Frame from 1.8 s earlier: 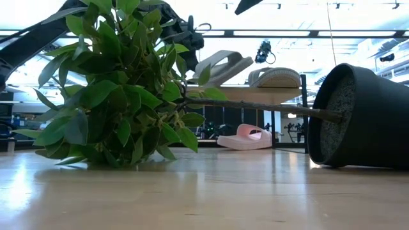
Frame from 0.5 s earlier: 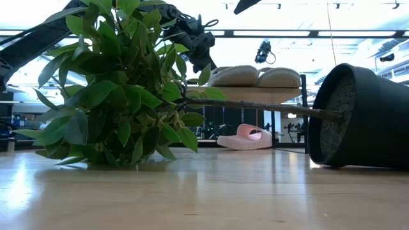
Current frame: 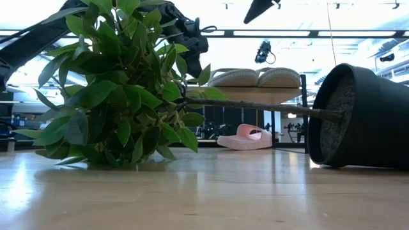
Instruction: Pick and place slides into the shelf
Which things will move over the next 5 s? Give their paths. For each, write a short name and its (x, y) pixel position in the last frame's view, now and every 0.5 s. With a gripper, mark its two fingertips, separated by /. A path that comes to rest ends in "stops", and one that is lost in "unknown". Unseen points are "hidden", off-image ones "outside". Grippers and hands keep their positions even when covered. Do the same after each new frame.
robot's left gripper: (205, 81)/(205, 78) (205, 56)/(205, 54) (208, 22)/(208, 21) (213, 22)/(213, 21) (205, 16)/(205, 15) (203, 23)/(203, 22) (215, 40)/(215, 39) (215, 41)/(215, 40) (207, 51)/(207, 51) stops
robot's right gripper: (246, 24)/(246, 24) (260, 27)/(260, 27) (283, 8)/(283, 8) (307, 16)/(307, 17) (307, 13)/(307, 13) (301, 25)/(301, 26) (294, 46)/(294, 46) (290, 61)/(290, 61) (296, 62)/(296, 62) (314, 67)/(314, 68) (365, 50)/(365, 50)

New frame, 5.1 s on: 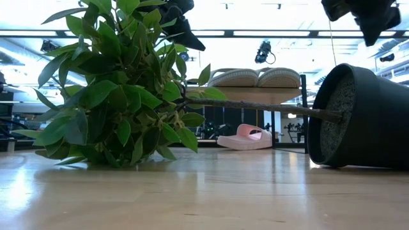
robot's right gripper: (371, 46)/(371, 47) outside outside outside outside outside outside outside outside (371, 32)/(374, 34) outside

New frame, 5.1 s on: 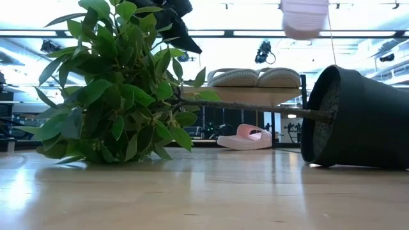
pink slide sandal: (305, 15) (293, 3) hidden hidden hidden hidden hidden hidden (217, 7) (201, 23) (179, 37)
robot's left gripper: (204, 53)/(204, 53) outside outside outside outside outside outside outside outside (189, 36)/(190, 35) (167, 36)/(169, 35)

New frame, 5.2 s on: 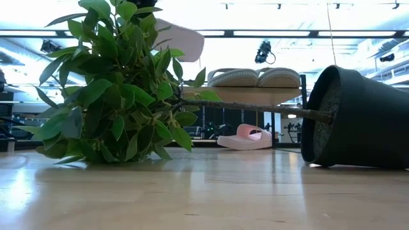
pink slide sandal: (171, 39) (169, 44) (166, 49) (171, 53) (169, 52) (170, 52) (171, 54) stops
robot's left gripper: (154, 37)/(156, 37) (148, 40)/(150, 40) (147, 38)/(150, 38) (149, 51)/(151, 53) stops
robot's right gripper: outside outside (229, 6)/(230, 17) (224, 22)/(226, 31) (227, 25)/(230, 33) (224, 31)/(223, 41) (219, 37)/(218, 37) (212, 49)/(211, 45) (207, 54)/(206, 50) stops

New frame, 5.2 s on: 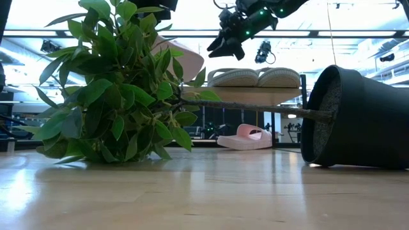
pink slide sandal: (170, 56) (169, 57) (168, 57) (169, 57) (170, 57) (170, 57) (170, 53) (172, 42) (176, 27) (180, 15) (179, 15)
robot's left gripper: (148, 53)/(150, 54) (148, 53)/(150, 54) (147, 54)/(150, 55) (147, 54)/(150, 55) (147, 54)/(150, 55) (148, 54)/(150, 55) (148, 51)/(150, 53) (145, 17)/(148, 20) outside outside outside
robot's right gripper: (209, 56)/(208, 50) (207, 55)/(204, 47) (211, 61)/(206, 52) (211, 60)/(205, 51) (206, 63)/(200, 53) (200, 67)/(196, 60) (196, 63)/(195, 61) (201, 62)/(200, 60) (206, 40)/(205, 39) (201, 32)/(200, 30) (200, 32)/(199, 30)

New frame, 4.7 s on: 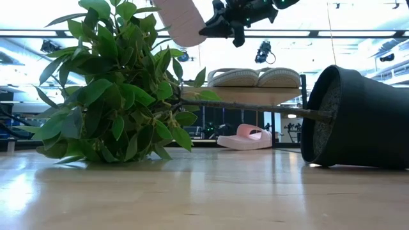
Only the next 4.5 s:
pink slide sandal: (179, 14) (178, 16) (178, 17) (176, 17) (175, 17) (174, 17) (173, 19) (170, 27) (168, 45) (162, 58)
robot's left gripper: outside outside outside outside outside outside outside outside (157, 18)/(158, 20) (158, 31)/(159, 34)
robot's right gripper: (200, 31)/(199, 29) (201, 33)/(200, 31) (200, 33)/(199, 31) (200, 33)/(199, 32) (198, 31)/(197, 30) (198, 32)/(197, 31) (201, 35)/(198, 32) (209, 48)/(200, 36) (230, 8)/(223, 3) outside

